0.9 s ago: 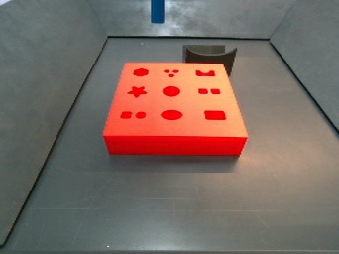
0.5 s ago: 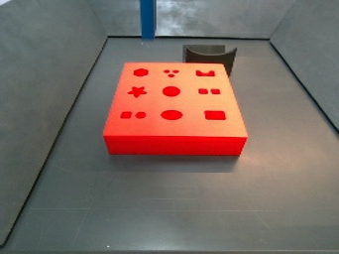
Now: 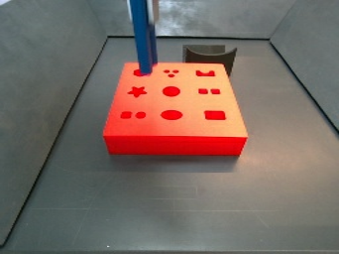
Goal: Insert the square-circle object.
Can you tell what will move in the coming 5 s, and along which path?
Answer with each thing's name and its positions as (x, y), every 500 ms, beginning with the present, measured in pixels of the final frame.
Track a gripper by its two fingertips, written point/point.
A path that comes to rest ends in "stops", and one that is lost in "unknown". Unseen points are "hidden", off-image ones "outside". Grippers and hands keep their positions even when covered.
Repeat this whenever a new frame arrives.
blue square-circle peg: (145, 33) (141, 62) (141, 67) (142, 72) (138, 73) (134, 79) (131, 85) (127, 88) (126, 90) (126, 97) (130, 107)
gripper: (159, 20)/(130, 19) (154, 61)/(133, 55) (153, 84)/(140, 73) (149, 82)/(144, 70) (137, 77)/(140, 64) (131, 83)/(135, 69) (131, 91)/(135, 78) (123, 92)/(128, 79) (127, 95)/(131, 81) (125, 99)/(129, 86) (132, 111)/(135, 98)

